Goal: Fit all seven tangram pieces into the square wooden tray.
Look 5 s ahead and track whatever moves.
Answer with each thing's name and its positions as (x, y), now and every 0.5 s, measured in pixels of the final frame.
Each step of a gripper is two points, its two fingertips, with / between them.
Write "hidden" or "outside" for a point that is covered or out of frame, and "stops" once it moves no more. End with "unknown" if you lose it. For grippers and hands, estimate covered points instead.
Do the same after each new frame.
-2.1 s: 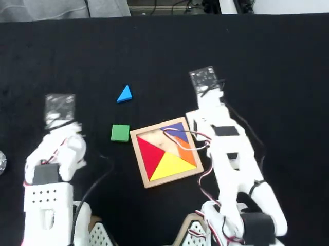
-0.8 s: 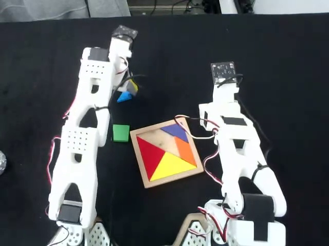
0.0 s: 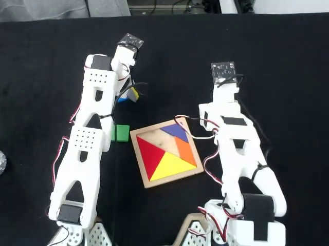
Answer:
small blue triangle: (125, 95) (125, 97) (125, 98) hidden hidden hidden hidden hidden hidden (156, 140) hidden
left gripper: (117, 91)/(136, 99) (118, 92)/(136, 99) (119, 93)/(135, 100) (120, 94)/(134, 103) (121, 94)/(132, 106) (130, 99)/(138, 112) (147, 117)/(152, 129) (150, 130)/(156, 142) (154, 132)/(160, 144) (158, 133)/(163, 145) (154, 131)/(160, 143)
right gripper: (215, 118)/(222, 117) (215, 118)/(222, 117) (215, 118)/(222, 117) (215, 118)/(222, 117) (215, 118)/(222, 117) (215, 118)/(222, 117) (217, 118)/(223, 117) (224, 117)/(230, 117) (234, 115)/(240, 115) stops

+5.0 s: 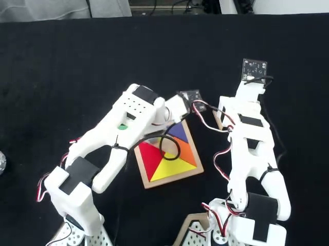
left gripper: (154, 131)/(159, 142) (155, 132)/(161, 144) (152, 130)/(159, 141) (148, 128)/(158, 139) (145, 125)/(157, 134) (143, 122)/(156, 129) (104, 122)/(123, 123) (102, 122)/(130, 119) (102, 127)/(132, 127) (102, 129)/(130, 128) (101, 130)/(126, 128)

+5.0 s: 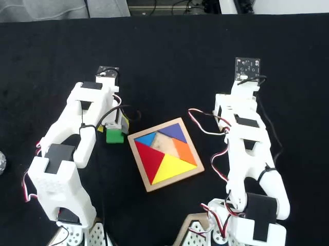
green square: (115, 135) (112, 135) (140, 137) (148, 139) (155, 141) (162, 143) (162, 142) (162, 142) (161, 142) (158, 140) (157, 140)
left gripper: (101, 130)/(126, 128) (101, 131)/(123, 129) (135, 126)/(156, 130) (142, 129)/(163, 133) (149, 131)/(169, 136) (155, 134)/(175, 139) (149, 132)/(165, 136) (155, 137)/(169, 140) (156, 137)/(170, 141) (151, 133)/(166, 137) (120, 114)/(138, 112)
right gripper: (230, 113)/(236, 113) (230, 113)/(236, 113) (230, 113)/(236, 113) (232, 113)/(238, 113) (235, 112)/(241, 113) (237, 112)/(243, 113) (237, 112)/(243, 113) (237, 112)/(243, 113) (237, 112)/(243, 113) (237, 112)/(243, 113) (228, 118)/(239, 118)

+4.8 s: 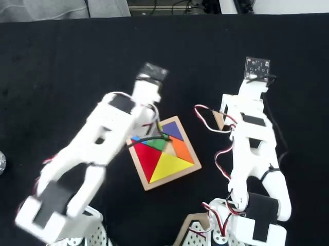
small tan triangle: (221, 120) hidden (221, 120) (221, 120) hidden hidden hidden hidden hidden hidden (210, 128)
left gripper: (145, 126)/(160, 129) (82, 97)/(105, 86) (80, 102)/(94, 94) (80, 100)/(94, 93) (80, 101)/(94, 94) (80, 101)/(94, 94) (80, 101)/(94, 94) (80, 101)/(94, 94) (80, 101)/(94, 94) (84, 100)/(98, 95) (86, 100)/(100, 95)
right gripper: (235, 114)/(243, 115) (218, 125)/(233, 122) (214, 118)/(232, 112) (216, 117)/(233, 111) (215, 122)/(230, 114) (213, 126)/(227, 117) (212, 130)/(224, 120) (215, 133)/(223, 121) (218, 136)/(221, 122) (219, 130)/(223, 116) (214, 123)/(225, 112)

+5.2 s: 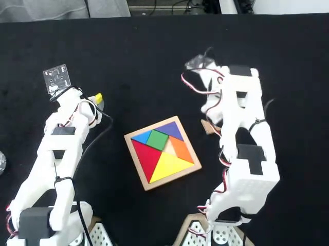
small tan triangle: (210, 128) hidden hidden hidden (210, 129) hidden hidden hidden hidden (171, 148) (169, 148)
right gripper: (212, 121)/(226, 111) (212, 128)/(223, 116) (212, 134)/(220, 120) (211, 133)/(220, 120) (204, 131)/(217, 119) (206, 131)/(218, 120) (209, 132)/(220, 121) (209, 131)/(220, 121) (200, 130)/(212, 121) (166, 147)/(180, 141) (163, 149)/(177, 142)

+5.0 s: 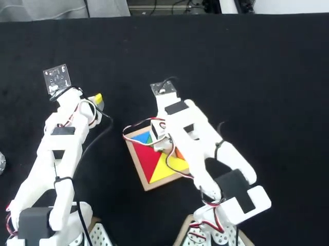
left gripper: (86, 100)/(100, 95) (86, 100)/(100, 95) (86, 100)/(100, 95) (86, 100)/(100, 95) (86, 100)/(100, 95) (86, 100)/(100, 95) (86, 100)/(100, 95) (88, 100)/(101, 96) (88, 100)/(102, 96) (88, 108)/(103, 104) (71, 120)/(87, 115)
right gripper: (163, 149)/(177, 142) (164, 151)/(178, 143) (165, 151)/(180, 143) (166, 151)/(180, 144) (167, 153)/(180, 146) (172, 155)/(184, 148) (173, 157)/(184, 149) (170, 159)/(181, 150) (171, 160)/(183, 153) (203, 145)/(214, 142) (209, 155)/(220, 150)

